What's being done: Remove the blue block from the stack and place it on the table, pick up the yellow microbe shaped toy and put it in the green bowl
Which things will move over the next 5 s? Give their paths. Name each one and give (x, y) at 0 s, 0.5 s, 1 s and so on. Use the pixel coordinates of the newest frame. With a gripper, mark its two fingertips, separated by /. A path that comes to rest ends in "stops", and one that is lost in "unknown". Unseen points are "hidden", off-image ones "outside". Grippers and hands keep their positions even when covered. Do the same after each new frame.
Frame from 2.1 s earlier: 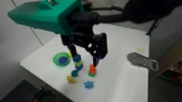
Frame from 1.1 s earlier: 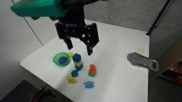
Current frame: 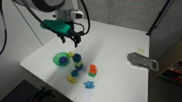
dark blue block: (77, 58) (77, 58) (77, 58) (77, 58) (78, 56) (79, 50) (82, 44) (84, 45) (85, 51) (87, 56) (88, 61)
gripper: (76, 47)/(65, 43) (78, 51)/(68, 47) (79, 57)/(70, 54) (81, 60)/(73, 57) (80, 59)/(76, 57) (81, 51)/(76, 50) (85, 44)/(80, 43) (88, 46)/(83, 45) (89, 51)/(84, 50) (89, 57)/(85, 56) (90, 59)/(85, 58)

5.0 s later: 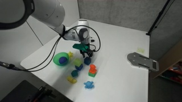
gripper: (90, 59)/(85, 58) (91, 56)/(83, 54) (85, 51)/(77, 49) (75, 46)/(67, 45) (71, 44)/(63, 43) (71, 45)/(63, 44) (70, 46)/(62, 45) (71, 48)/(64, 47) (72, 53)/(65, 52) (72, 54)/(67, 53) (70, 52)/(69, 52)

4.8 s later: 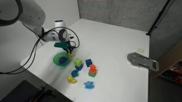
yellow microbe toy: (70, 55) (69, 52) (67, 52) (64, 52) (62, 52) (62, 55) (63, 56) (65, 56) (66, 57) stops
gripper: (71, 53)/(68, 53) (70, 50)/(69, 50) (69, 47)/(68, 46) (65, 46)/(63, 46) (62, 50)/(61, 50) (62, 53)/(61, 53) (64, 53)/(61, 53) (66, 53)/(59, 52) (66, 52)/(57, 51) (70, 51)/(62, 48) (76, 45)/(67, 41)

